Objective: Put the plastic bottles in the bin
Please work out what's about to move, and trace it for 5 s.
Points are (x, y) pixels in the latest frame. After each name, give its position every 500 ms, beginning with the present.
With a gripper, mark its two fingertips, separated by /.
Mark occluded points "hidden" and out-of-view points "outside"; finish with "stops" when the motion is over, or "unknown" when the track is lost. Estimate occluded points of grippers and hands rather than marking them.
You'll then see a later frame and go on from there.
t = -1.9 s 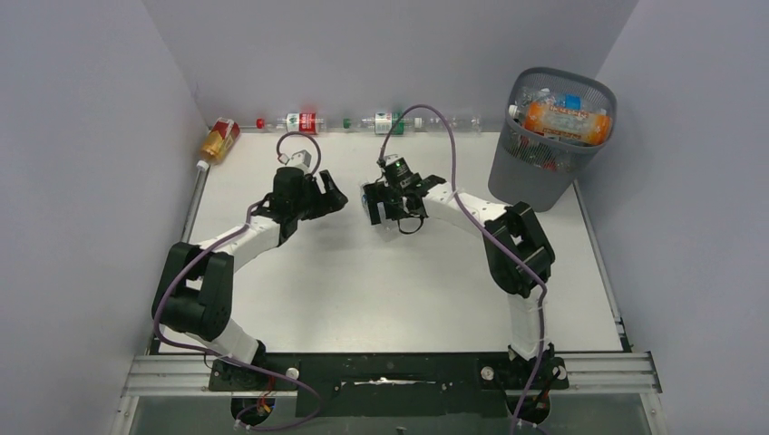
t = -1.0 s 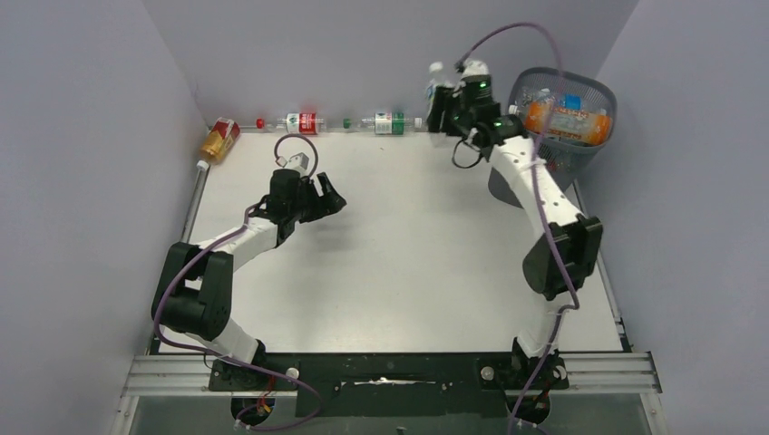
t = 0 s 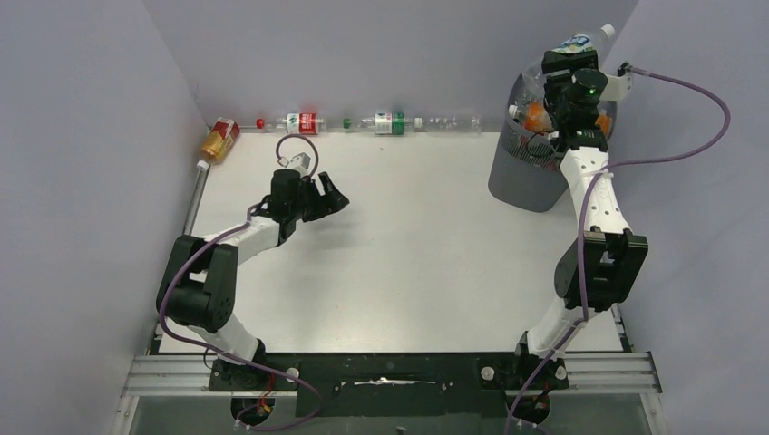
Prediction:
clear bottle with blue-green label and white cap: (567, 58) (565, 72) (550, 75) (536, 77) stops
robot's left gripper: (327, 207)/(346, 200) (327, 205)/(345, 198) (327, 205)/(346, 198) (328, 201)/(347, 195) (310, 174)/(334, 166) (246, 140)/(273, 131) (224, 153)/(252, 152) (209, 146)/(238, 148) (192, 129)/(222, 129) (200, 140)/(228, 139) (203, 144)/(230, 143)
robot's right gripper: (549, 55)/(553, 78) (556, 56)/(556, 85) (561, 52)/(560, 85) (548, 56)/(549, 88) (525, 47)/(535, 76) (446, 148)/(469, 159) (441, 231)/(464, 234) (437, 243)/(459, 247) (428, 245)/(450, 250) (424, 247)/(445, 253) (420, 248)/(442, 254)

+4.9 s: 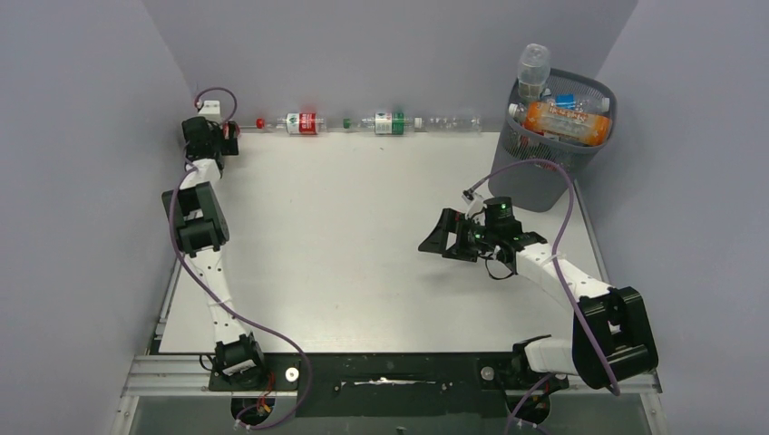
amber bottle with red and gold label: (217, 142) (221, 142) (233, 140) (269, 128) (345, 107) (442, 88) (479, 95) (436, 113) (412, 136) (427, 162) (443, 169)
robot's left gripper: (201, 142)/(229, 142) (216, 152)/(236, 152) (224, 162)/(244, 160) (270, 137)/(291, 137) (335, 129)/(355, 131) (444, 74)/(458, 84) (480, 107)/(489, 118) (416, 126)/(427, 132) (399, 163)/(409, 168) (424, 176)/(431, 182) (438, 184)/(444, 189)
robot's right gripper: (420, 248)/(442, 254) (420, 248)/(442, 253) (422, 244)/(443, 247) (429, 247)/(452, 249) (451, 260)/(475, 268) (461, 259)/(486, 272) (464, 251)/(490, 264) (476, 172)/(510, 183) (460, 127)/(487, 135) (449, 136)/(463, 145) (439, 140)/(460, 148)

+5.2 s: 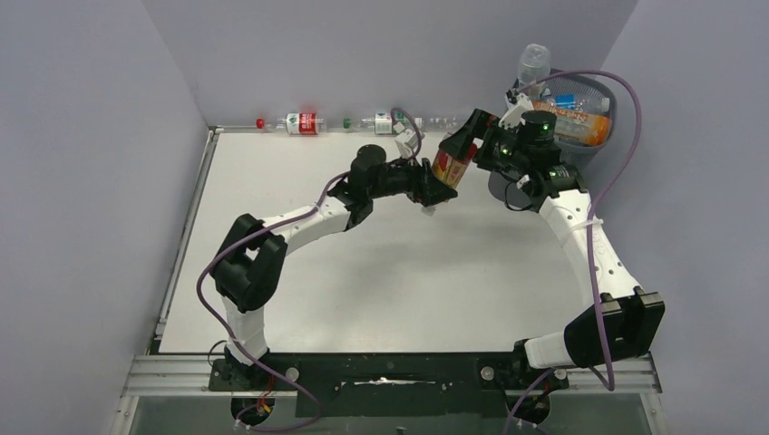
amber bottle with red and gold label: (448, 171) (455, 182) (488, 152) (570, 87) (589, 73) (580, 74) (582, 75) (583, 75) stops
robot's left gripper: (445, 186)/(456, 193) (443, 195)/(457, 205) (420, 168)/(440, 179) (378, 166)/(396, 171) (382, 175)/(398, 177) (383, 174)/(398, 176) (379, 181)/(396, 183) (370, 182)/(387, 186) (363, 180)/(382, 184) (355, 151)/(379, 152) (316, 114)/(342, 112)
robot's right gripper: (440, 146)/(466, 154) (444, 157)/(463, 163) (489, 122)/(508, 130) (588, 49)/(613, 62) (599, 57)/(619, 74) (583, 53)/(604, 68) (568, 64)/(599, 86) (571, 59)/(603, 83) (568, 45)/(605, 69) (470, 108)/(506, 118) (428, 143)/(460, 148)

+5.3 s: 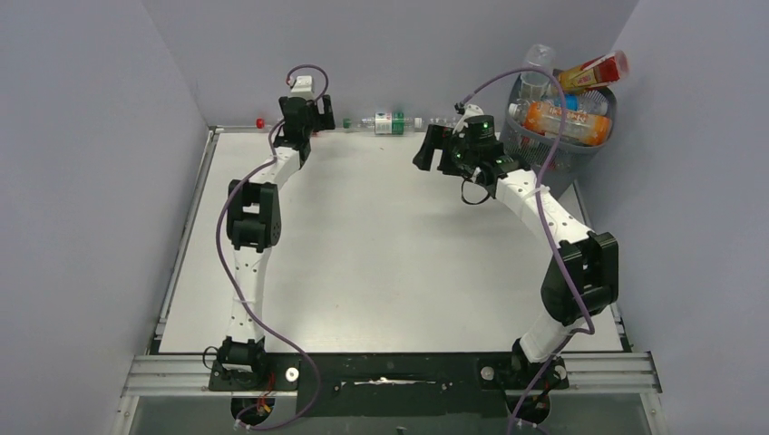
clear bottle with red label and red cap: (296, 123) (296, 123) (297, 123) (298, 124) (299, 124) (299, 124) (298, 124) (295, 135) (290, 175) (286, 207) (283, 236)
robot's left gripper: (302, 113)/(329, 112) (293, 101)/(319, 99) (286, 114)/(309, 112) (281, 171)/(301, 166) (279, 107)/(301, 101) (286, 120)/(309, 117) (302, 97)/(326, 98) (294, 132)/(316, 131) (286, 148)/(312, 142) (296, 218)/(321, 203) (279, 252)/(297, 227)
robot's right gripper: (416, 161)/(445, 165) (407, 170)/(435, 173) (402, 176)/(428, 178) (393, 192)/(420, 194) (393, 188)/(420, 190) (397, 190)/(423, 192) (399, 191)/(423, 194) (395, 195)/(419, 198) (384, 200)/(409, 198) (377, 212)/(401, 209) (370, 223)/(394, 218)

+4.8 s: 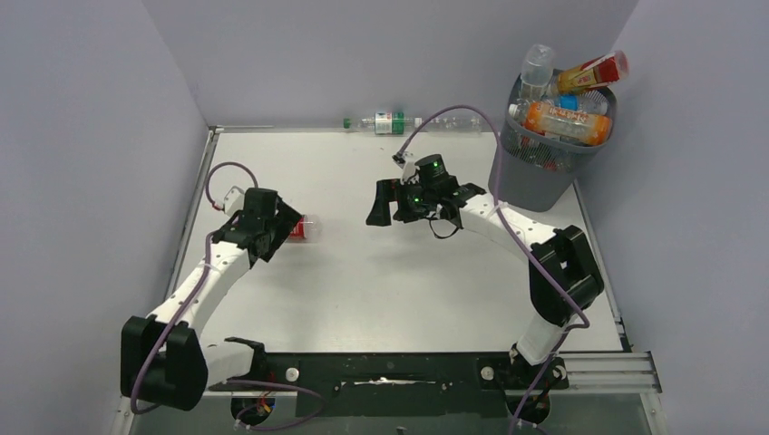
clear bottle with blue-green label and white cap: (535, 77) (535, 77) (535, 77) (535, 77) (535, 77) (535, 77) (535, 77) (533, 81) (522, 101) stops
amber bottle with red and gold label: (590, 73) (590, 73) (590, 73) (590, 73) (590, 73) (590, 73) (590, 72) (586, 74) (568, 79) stops
clear bottle with red label and red cap: (284, 228) (282, 242) (283, 245) (292, 239) (310, 226) (328, 213) (341, 202) (345, 202) (347, 202) (359, 182) (373, 168)
grey mesh bin: (550, 141) (550, 141) (550, 141) (550, 141) (550, 141) (550, 141) (550, 141) (549, 142) (542, 152) stops
clear bottle with bright blue label: (572, 103) (572, 103) (572, 103) (572, 103) hidden hidden hidden hidden (555, 113) stops
robot's left gripper: (277, 244)/(295, 220) (281, 253)/(297, 226) (283, 261)/(299, 236) (293, 259)/(308, 238) (309, 244)/(326, 231) (331, 227)/(349, 219) (339, 221)/(356, 214) (344, 222)/(361, 216) (345, 222)/(362, 216) (353, 206)/(371, 201) (375, 189)/(389, 185)
robot's right gripper: (369, 221)/(394, 217) (368, 226)/(393, 219) (369, 226)/(393, 220) (372, 222)/(397, 215) (480, 125)/(508, 134) (527, 103)/(555, 117) (529, 115)/(557, 129) (553, 126)/(582, 140) (583, 126)/(613, 144) (578, 122)/(609, 141) (517, 113)/(550, 124)

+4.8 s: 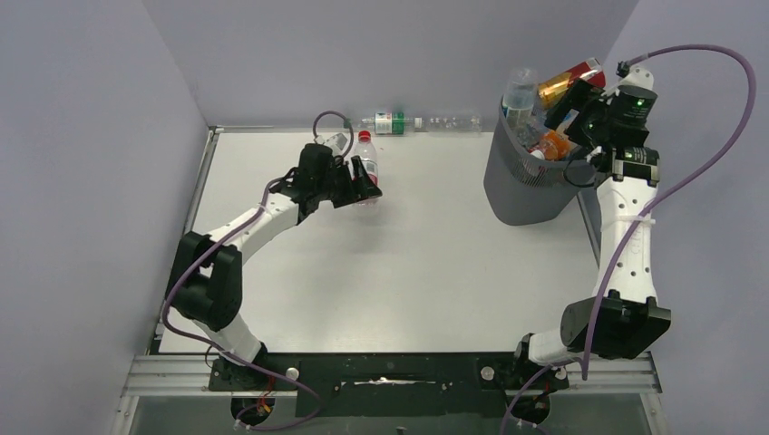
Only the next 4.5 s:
clear bottle with red label and red cap: (367, 168) (386, 168) (406, 168) (418, 166) (465, 139) (513, 113) (562, 91) (593, 83) (588, 90) (585, 91)
robot's left gripper: (363, 197)/(379, 193) (394, 186)/(400, 186) (412, 193)/(414, 194) (418, 195)/(419, 196) (419, 194)/(422, 195) (372, 163)/(379, 165) (371, 175)/(379, 175) stops
robot's right gripper: (548, 113)/(582, 127) (472, 129)/(494, 139) (435, 128)/(449, 134) (418, 142)/(432, 147) (420, 146)/(427, 149) (492, 98)/(501, 104) (596, 57)/(608, 68) (627, 56)/(641, 71) (610, 68)/(623, 85) (604, 63)/(623, 87)

